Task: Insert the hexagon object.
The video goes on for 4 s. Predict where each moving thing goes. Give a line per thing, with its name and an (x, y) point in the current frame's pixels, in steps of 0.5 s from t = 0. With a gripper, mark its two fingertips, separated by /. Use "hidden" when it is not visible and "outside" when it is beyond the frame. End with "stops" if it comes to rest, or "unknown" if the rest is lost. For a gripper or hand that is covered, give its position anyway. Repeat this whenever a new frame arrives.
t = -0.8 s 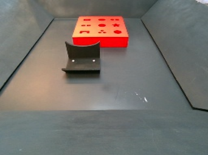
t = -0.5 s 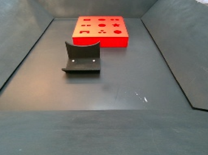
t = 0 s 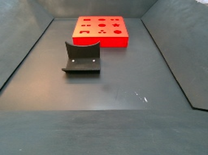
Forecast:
brown hexagonal peg: hidden (117, 3) (118, 6) (118, 11) (119, 14) (119, 17) (120, 19) (121, 21) (122, 23)
robot gripper: outside outside outside (113, 9)/(123, 9) (114, 11)/(123, 11) (115, 14)/(124, 14) (115, 17)/(125, 17) (117, 20)/(126, 20) (117, 23)/(126, 23)

